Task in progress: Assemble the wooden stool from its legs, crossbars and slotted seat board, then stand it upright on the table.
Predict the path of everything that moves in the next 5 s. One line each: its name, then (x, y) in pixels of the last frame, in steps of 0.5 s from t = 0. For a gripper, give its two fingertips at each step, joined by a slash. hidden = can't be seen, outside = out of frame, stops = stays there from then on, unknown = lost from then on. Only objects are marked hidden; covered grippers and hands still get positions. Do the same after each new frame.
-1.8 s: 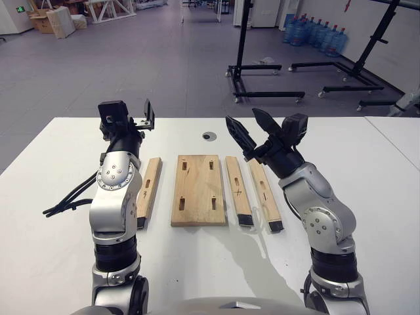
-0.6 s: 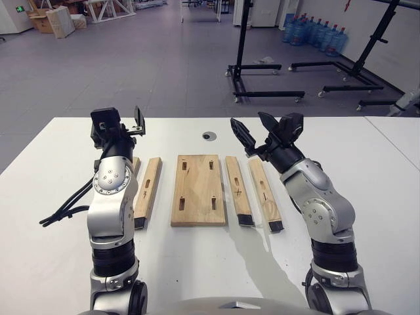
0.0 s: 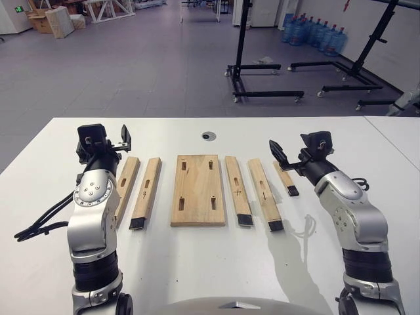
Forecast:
short wooden crossbar: (286, 178) (286, 178) (286, 178) (286, 178) (287, 178) (289, 177) (290, 177) (250, 148) (215, 126) (206, 131) (205, 132)
left gripper: (85, 129)/(124, 125) (88, 133)/(127, 129) (89, 132)/(128, 128) (91, 131)/(129, 127) (94, 130)/(132, 126) (98, 127)/(136, 124) (102, 125)/(140, 121) (156, 120)/(178, 117) (199, 115)/(209, 113) (203, 112)/(211, 110) (202, 115)/(209, 114)
right gripper: (270, 140)/(301, 134) (281, 167)/(310, 163) (277, 165)/(305, 163) (273, 164)/(300, 162) (276, 169)/(299, 166) (281, 174)/(299, 172) (287, 180)/(299, 177) (248, 155)/(259, 151) (215, 137)/(225, 131) (207, 144)/(217, 136) (206, 145)/(216, 137)

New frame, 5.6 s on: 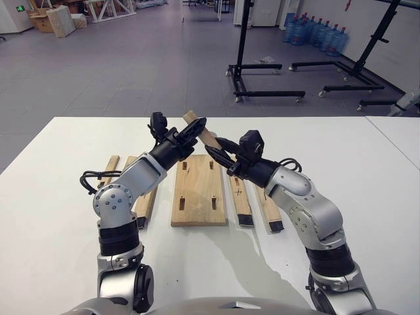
short wooden crossbar: (203, 133) (119, 140) (104, 161) (109, 165) (108, 163) (108, 167) (112, 168) stops
left gripper: (201, 119)/(206, 118) (113, 126)/(119, 125) (94, 149)/(101, 148) (101, 153)/(108, 151) (99, 150)/(106, 149) (100, 154)/(107, 153) (104, 158)/(114, 154) (107, 170)/(117, 168) (104, 160)/(120, 159) (97, 140)/(119, 139) (86, 114)/(112, 113)
right gripper: (205, 146)/(215, 138) (243, 135)/(257, 128) (228, 144)/(241, 138) (227, 145)/(240, 140) (226, 146)/(239, 141) (224, 146)/(238, 140) stops

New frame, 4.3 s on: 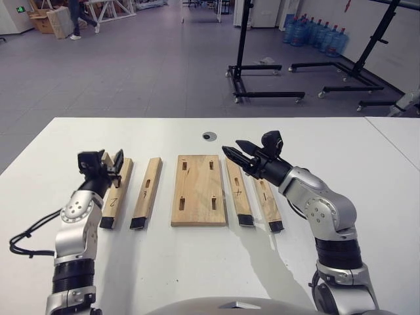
short wooden crossbar: (112, 169) (112, 170) (119, 173) (129, 178) stops
wooden leg marked 2: (117, 193) (117, 193) (112, 190) (104, 186) stops
left gripper: (102, 151)/(121, 150) (91, 125)/(114, 124) (92, 124)/(118, 123) (92, 132)/(120, 131) (78, 134)/(108, 136) (89, 173)/(114, 176) (92, 176)/(116, 175) (96, 179)/(119, 177) (100, 184)/(122, 181) (100, 178)/(124, 175) (95, 175)/(121, 177)

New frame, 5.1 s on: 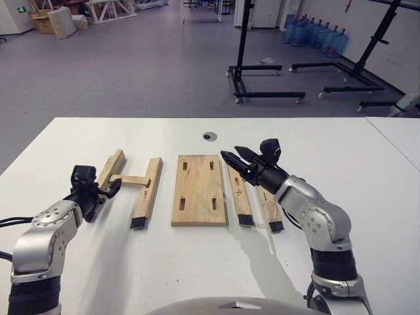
short wooden crossbar: (129, 180) (129, 180) (129, 180) (112, 165) (112, 165) (112, 165) (114, 165) (131, 129) (153, 75) (158, 70) (165, 75)
wooden leg marked 2: (106, 185) (106, 185) (106, 185) (110, 186) (110, 186) (110, 186) (112, 186) (129, 157) (175, 109) (192, 102) (202, 107)
left gripper: (93, 175)/(121, 179) (93, 178)/(120, 184) (91, 184)/(118, 190) (93, 195)/(123, 198) (87, 189)/(118, 195) (90, 191)/(115, 197) (98, 194)/(116, 198) (115, 165)/(131, 165) (152, 129)/(169, 132) (169, 128)/(181, 128) (179, 135)/(187, 134)
right gripper: (220, 151)/(234, 146) (221, 151)/(235, 146) (220, 151)/(234, 146) (220, 151)/(234, 146) (219, 151)/(233, 146) (219, 151)/(232, 146) (219, 151)/(232, 146) (222, 148)/(236, 144) (233, 91)/(234, 101) (237, 74)/(231, 88) (232, 77)/(224, 94)

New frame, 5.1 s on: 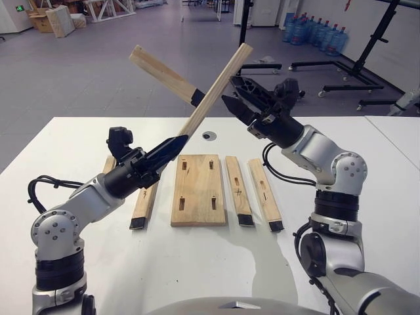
short wooden crossbar: (167, 76) (174, 81) (178, 84) (182, 86) (213, 91) (213, 110) (207, 116) (198, 138) (196, 145) (194, 144) (191, 144)
wooden leg marked 2: (204, 108) (209, 112) (213, 114) (216, 115) (245, 107) (241, 119) (238, 125) (227, 141) (224, 146) (222, 145) (219, 146)
slotted wooden seat board: (198, 190) (198, 190) (198, 190) (198, 190) (198, 190) (198, 190) (198, 190) (198, 190) (198, 190) (190, 195) (185, 197)
left gripper: (180, 136)/(188, 135) (186, 140)/(194, 139) (189, 142)/(197, 141) (187, 139)/(196, 138) (164, 131)/(173, 129) (150, 193)/(177, 199) (150, 190)/(177, 196) (156, 188)/(182, 194) (159, 188)/(186, 194) stops
right gripper: (231, 77)/(222, 96) (224, 67)/(214, 88) (217, 65)/(210, 83) (216, 74)/(213, 84) (236, 79)/(235, 89) (224, 106)/(240, 100) (222, 116)/(231, 105) (210, 142)/(215, 127) (208, 149)/(211, 132) (206, 145)/(210, 132) (203, 144)/(206, 133)

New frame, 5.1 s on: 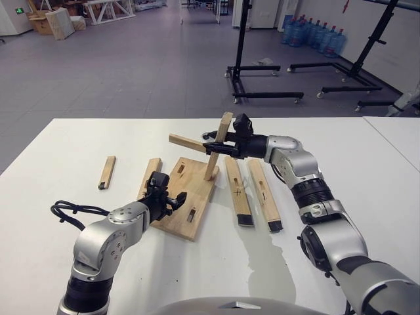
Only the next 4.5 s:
wooden leg marked 2: (218, 146) (218, 150) (219, 148) (219, 148) (219, 148) (217, 143) (214, 136) stops
slotted wooden seat board: (184, 198) (178, 200) (178, 200) (178, 200) (178, 200) (183, 198) (191, 194) stops
left gripper: (159, 187)/(186, 193) (161, 187)/(188, 192) (157, 182)/(184, 188) (108, 154)/(122, 175) (119, 150)/(131, 170) (124, 152)/(138, 172) (129, 150)/(143, 169) (131, 143)/(148, 159) (120, 139)/(141, 150) (107, 136)/(130, 142)
right gripper: (203, 144)/(205, 134) (202, 162)/(208, 151) (219, 175)/(225, 164) (189, 188)/(195, 163) (166, 215)/(173, 192) (176, 224)/(180, 201) (209, 201)/(215, 179) (245, 154)/(260, 136) (258, 170)/(274, 158) (264, 202)/(280, 196)

